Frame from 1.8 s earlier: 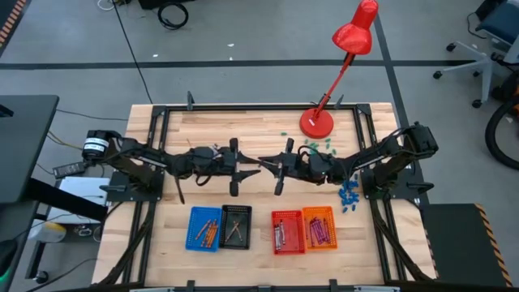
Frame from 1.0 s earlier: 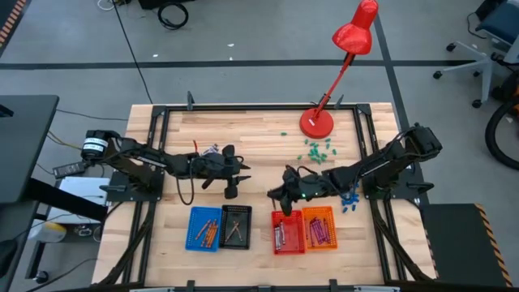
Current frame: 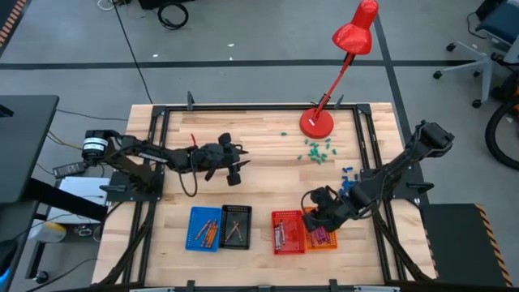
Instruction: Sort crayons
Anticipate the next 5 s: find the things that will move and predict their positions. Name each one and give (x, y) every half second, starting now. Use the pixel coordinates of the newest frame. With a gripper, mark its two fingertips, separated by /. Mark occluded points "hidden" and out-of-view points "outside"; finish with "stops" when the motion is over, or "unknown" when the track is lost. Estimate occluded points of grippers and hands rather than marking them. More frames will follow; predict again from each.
robot's left gripper: (248, 153)/(250, 161) (247, 147)/(249, 155) (247, 147)/(249, 154) (241, 154)/(243, 162) (227, 159)/(229, 166) (209, 154)/(213, 161) (207, 155)/(210, 161) (208, 156)/(211, 162) (212, 153)/(215, 160) (211, 155)/(214, 161) (213, 161)/(216, 168)
robot's right gripper: (307, 221)/(308, 221) (316, 232)/(318, 231) (315, 228)/(318, 227) (307, 201)/(310, 199) (288, 180)/(290, 177) (271, 179)/(273, 175) (265, 184)/(266, 180) stops

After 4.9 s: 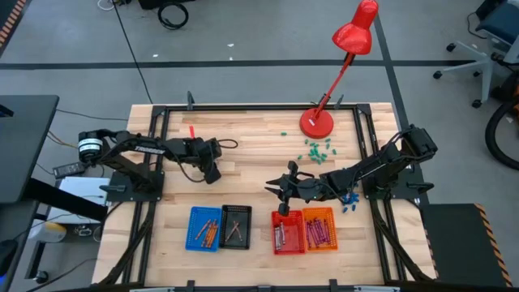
gray-wrapped crayon: hidden hidden hidden hidden (244, 161) (253, 168) (259, 169) (259, 169) (259, 169) (261, 185) (270, 210)
robot's left gripper: (212, 160)/(215, 166) (211, 165)/(213, 170) (213, 166)/(213, 167) (219, 161)/(219, 162) (243, 160)/(243, 162) (252, 168)/(252, 169) (257, 169)/(257, 171) (259, 167)/(259, 169) (258, 164)/(259, 171) (250, 177)/(250, 185) (248, 174)/(249, 182)
robot's right gripper: (265, 187)/(266, 183) (265, 187)/(266, 183) (265, 187)/(266, 183) (265, 186)/(267, 182) (261, 173)/(263, 167) (256, 170)/(258, 162) (255, 169)/(257, 160) (256, 166)/(257, 161) (257, 162)/(257, 161) (257, 176)/(258, 174) (263, 204)/(263, 203)

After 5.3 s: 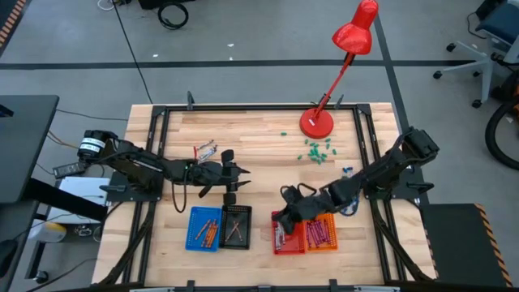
gray-wrapped crayon: (278, 226) hidden hidden hidden (298, 236) stops
robot's left gripper: (250, 173)/(250, 181) (252, 171)/(253, 180) (251, 168)/(252, 177) (250, 169)/(251, 177) (237, 165)/(238, 173) (213, 152)/(216, 159) (204, 141)/(208, 147) (203, 140)/(207, 145) (204, 144)/(206, 146) (205, 145)/(205, 146) (207, 141)/(207, 142)
robot's right gripper: (272, 218)/(273, 218) (282, 222)/(283, 222) (283, 230)/(284, 229) (281, 229)/(284, 226) (276, 202)/(278, 198) (265, 185)/(266, 181) (259, 183)/(260, 179) stops

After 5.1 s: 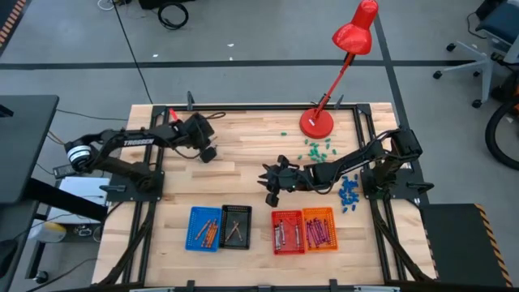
gray-wrapped crayon: (212, 141) (231, 149) (246, 161) (250, 164) (253, 168) (253, 174) (251, 178) (249, 178) (248, 181) (259, 204) (272, 221)
robot's left gripper: (209, 141)/(210, 142) (230, 146)/(230, 147) (244, 159)/(244, 160) (250, 166)/(250, 168) (252, 167)/(252, 168) (252, 174)/(252, 176) (253, 178)/(252, 180) (253, 174)/(252, 179) (249, 173)/(248, 182) (243, 171)/(243, 180) (243, 170)/(243, 179)
robot's right gripper: (258, 182)/(259, 178) (256, 173)/(258, 168) (252, 170)/(255, 162) (247, 170)/(250, 161) (245, 169)/(248, 161) (245, 173)/(246, 169) (245, 177)/(245, 174) (245, 176)/(245, 175) (246, 177)/(246, 176) (250, 201)/(250, 200) (263, 220)/(263, 220)

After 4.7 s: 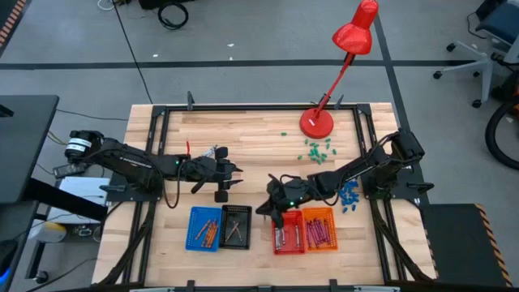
gray-wrapped crayon: (264, 215) (277, 225) (282, 229) (286, 231) (286, 232) hidden hidden hidden hidden hidden hidden
robot's left gripper: (243, 171)/(243, 180) (243, 167)/(243, 175) (242, 163)/(243, 172) (241, 164)/(242, 172) (237, 166)/(237, 174) stops
robot's right gripper: (255, 212)/(256, 211) (267, 222)/(268, 222) (282, 228)/(283, 227) (283, 227)/(285, 225) (280, 214)/(281, 211) (283, 229)/(284, 225) (285, 235)/(285, 230) (285, 236)/(285, 229) (287, 236)/(286, 229) (288, 235)/(288, 230) (289, 232)/(289, 231)

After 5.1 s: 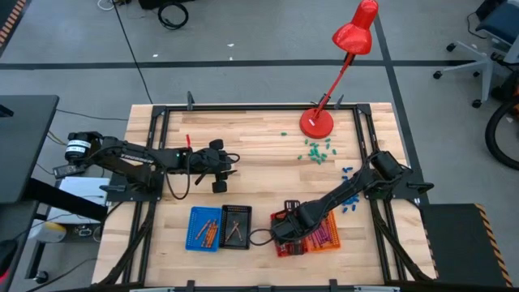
robot's left gripper: (236, 162)/(237, 170) (236, 162)/(237, 170) (236, 162)/(236, 170) (236, 162)/(237, 170) (229, 161)/(231, 169) (211, 152)/(214, 159) (203, 144)/(207, 150) (205, 143)/(209, 149) (206, 144)/(209, 149) (203, 144)/(206, 150) (202, 146)/(204, 148)
robot's right gripper: (288, 232)/(288, 230) (290, 229)/(289, 227) (289, 226)/(287, 226) (292, 232)/(288, 231) (284, 217)/(279, 214) (272, 188)/(271, 184) (259, 180)/(259, 177) (255, 178)/(255, 175) stops

